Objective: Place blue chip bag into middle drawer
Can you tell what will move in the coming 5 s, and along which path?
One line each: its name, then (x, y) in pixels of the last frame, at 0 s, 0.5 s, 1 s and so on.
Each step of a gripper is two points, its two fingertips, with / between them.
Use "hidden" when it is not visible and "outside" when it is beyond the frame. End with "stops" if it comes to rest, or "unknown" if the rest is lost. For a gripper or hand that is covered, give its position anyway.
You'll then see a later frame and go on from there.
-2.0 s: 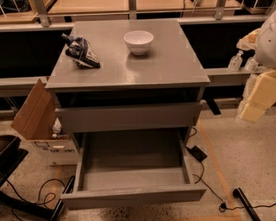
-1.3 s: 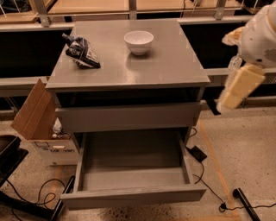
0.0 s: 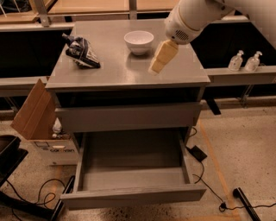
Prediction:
blue chip bag: (82, 52) (82, 52) (82, 52) (82, 52) (82, 52) (79, 53) (77, 53) (77, 53) (82, 41) (89, 22) (94, 1)
robot gripper with yellow fingers: (152, 73)/(165, 22) (127, 62)/(139, 17) (103, 55)/(115, 16) (83, 55)/(94, 18) (72, 62)/(83, 27) (70, 66)/(80, 35) (70, 66)/(79, 40) (71, 62)/(78, 47) (76, 47)/(81, 37) (83, 26)/(87, 18) outside

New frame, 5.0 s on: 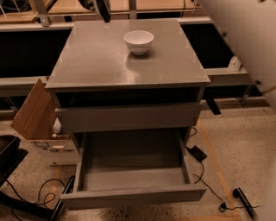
blue chip bag: (94, 1) (83, 7) (68, 27) (96, 110) (106, 142) (106, 148) (105, 151) (110, 158) (114, 161) (116, 163) (116, 165)
robot gripper with yellow fingers: outside outside (55, 25)/(67, 21) (88, 110)/(96, 105) (100, 144)/(106, 138) (101, 150)/(107, 144) (100, 152)/(106, 146) (106, 158)/(111, 152) (110, 160)/(114, 154) (112, 162)/(116, 156) (109, 164)/(113, 153)

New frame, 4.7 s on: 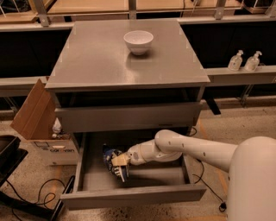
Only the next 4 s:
blue chip bag: (116, 163) (116, 166) (117, 172) stops
robot gripper with yellow fingers: (112, 162)/(116, 156) (107, 165)/(112, 152) (104, 168)/(113, 150) (110, 171)/(119, 153) (124, 168)/(134, 148) (144, 163)/(154, 138) (143, 147)/(162, 123) (136, 129)/(162, 107) (136, 116)/(160, 98)

